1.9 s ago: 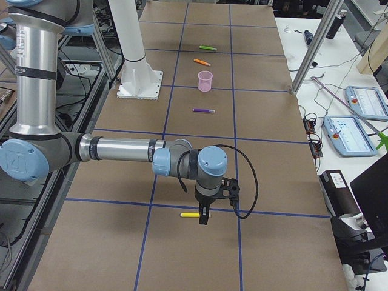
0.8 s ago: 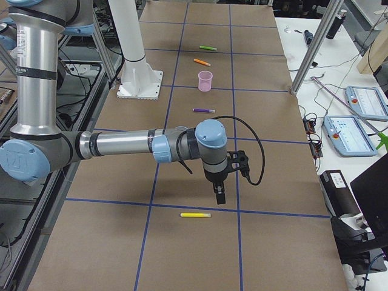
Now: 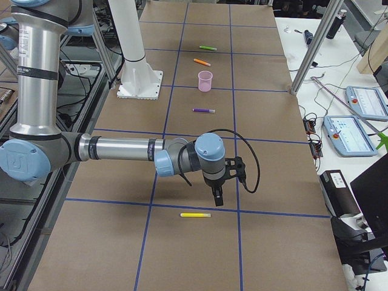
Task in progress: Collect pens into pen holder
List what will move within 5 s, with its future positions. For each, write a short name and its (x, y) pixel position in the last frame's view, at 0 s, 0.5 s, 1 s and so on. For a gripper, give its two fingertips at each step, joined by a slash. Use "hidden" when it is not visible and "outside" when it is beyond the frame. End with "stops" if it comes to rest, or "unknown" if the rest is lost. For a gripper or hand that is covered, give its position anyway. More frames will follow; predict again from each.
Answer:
yellow pen: (195, 215) (195, 215) (195, 215) (195, 215) (195, 215) (195, 215) (199, 210) (207, 200) (223, 168) (245, 121) (237, 102)
robot's left gripper: outside outside outside outside outside outside outside outside outside outside/(225, 2) (232, 1)/(225, 5)
robot's right gripper: (216, 182)/(219, 202) (212, 198)/(214, 218) (207, 205)/(209, 223) (204, 212)/(205, 223) (202, 213)/(202, 223) (201, 212)/(202, 220) (201, 212)/(202, 218) (205, 208)/(206, 212) (235, 166)/(236, 169) (250, 118)/(252, 121) (241, 80)/(243, 82)

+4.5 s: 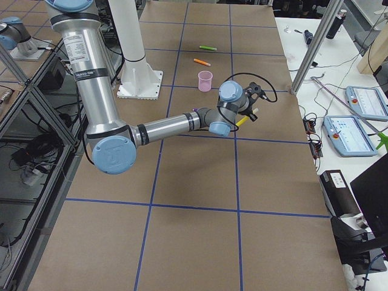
yellow pen: (247, 117) (236, 100) (225, 84) (214, 67) (206, 76) (205, 79) hidden hidden (205, 79) stops
robot's left gripper: outside/(225, 2) (232, 1)/(225, 5) (232, 1)/(225, 5) (232, 1)/(225, 5) (232, 2)/(225, 6) (231, 3)/(224, 7) (227, 12)/(223, 15) (221, 32)/(218, 37) (218, 43)/(215, 49) (217, 49)/(215, 52) (217, 49)/(215, 51)
robot's right gripper: (250, 115)/(252, 117) (239, 78)/(241, 80) (223, 60)/(225, 62) (216, 63)/(218, 65) (211, 64)/(215, 69) (210, 57)/(217, 67) (229, 67)/(233, 80) (244, 96)/(250, 109) (242, 124)/(251, 139) (240, 132)/(248, 148) (240, 133)/(248, 149)

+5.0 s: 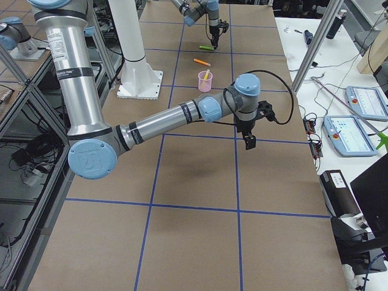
green pen: (208, 48) (208, 48) (208, 47) (207, 47) (208, 47) (208, 47) (207, 46) (208, 48) (209, 51) (210, 57) (210, 66)
robot's left gripper: (217, 49)/(215, 51) (215, 48)/(214, 50) (215, 49)/(213, 51) (214, 49)/(213, 51) (214, 49)/(213, 51) (213, 50)/(212, 51) (213, 49)/(212, 50) (216, 45)/(215, 46) (216, 47)/(215, 47) (215, 60)/(213, 60) (216, 67)/(214, 67)

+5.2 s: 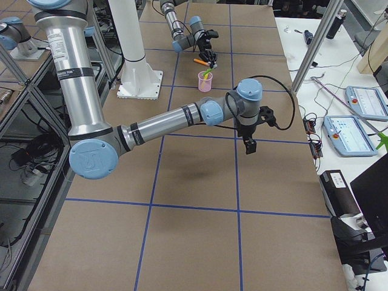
green pen: (210, 70) (208, 74) (207, 78) hidden hidden hidden hidden hidden hidden (206, 80) (206, 80)
robot's left gripper: (215, 69)/(213, 69) (216, 70)/(208, 70) (217, 66)/(206, 66) (214, 55)/(205, 58) (218, 44)/(211, 49) (220, 40)/(215, 46) stops
robot's right gripper: (240, 137)/(248, 153) (241, 137)/(249, 153) (242, 132)/(249, 148) (239, 121)/(244, 136) (228, 107)/(230, 120) (218, 100)/(218, 112) (212, 99)/(210, 110) (208, 103)/(207, 111) (207, 109)/(206, 115) stops

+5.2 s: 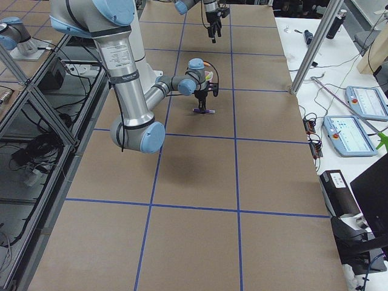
purple pen: (204, 111) (204, 110) (207, 104) (212, 89) (216, 73) (215, 69) (209, 74) (206, 78) (206, 79) hidden (206, 79)
robot's left gripper: (220, 39)/(215, 45) (220, 39)/(215, 45) (220, 40)/(214, 45) (219, 41)/(214, 46) (219, 42)/(213, 47) (219, 42)/(213, 48) (219, 42)/(214, 48) (219, 43)/(214, 48) (218, 46)/(213, 53) (209, 53)/(205, 60) (207, 60)/(203, 66)
robot's right gripper: (204, 111)/(204, 114) (204, 111)/(204, 112) (209, 105)/(209, 107) (220, 86)/(220, 88) (218, 72)/(218, 74) (215, 69)/(216, 71) (212, 69)/(213, 71) (209, 62)/(212, 70) (220, 67)/(223, 77) (237, 88)/(240, 100) (248, 113)/(254, 126)

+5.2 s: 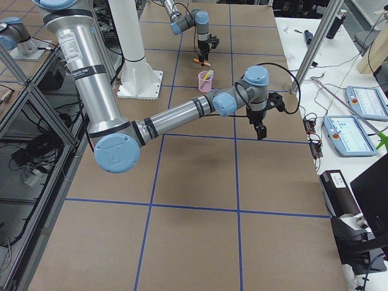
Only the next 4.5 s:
orange pen: (202, 62) (202, 62) (202, 62) (202, 62) (201, 62) (205, 59) (208, 61) (211, 64) (211, 70) (208, 78)
robot's left gripper: (207, 62)/(203, 68) (207, 62)/(203, 67) (206, 63)/(203, 67) (206, 64)/(204, 67) (205, 65)/(204, 66) (208, 62)/(206, 63) (211, 58)/(210, 58) (215, 64)/(213, 64) (217, 69)/(215, 69) (218, 69)/(213, 70)
robot's right gripper: (252, 124)/(260, 139) (252, 137)/(261, 152) (251, 139)/(260, 155) (251, 140)/(260, 156) (251, 141)/(259, 157) (249, 145)/(257, 161) (240, 172)/(248, 190) (232, 190)/(239, 210) (229, 193)/(236, 213) (228, 195)/(234, 215)

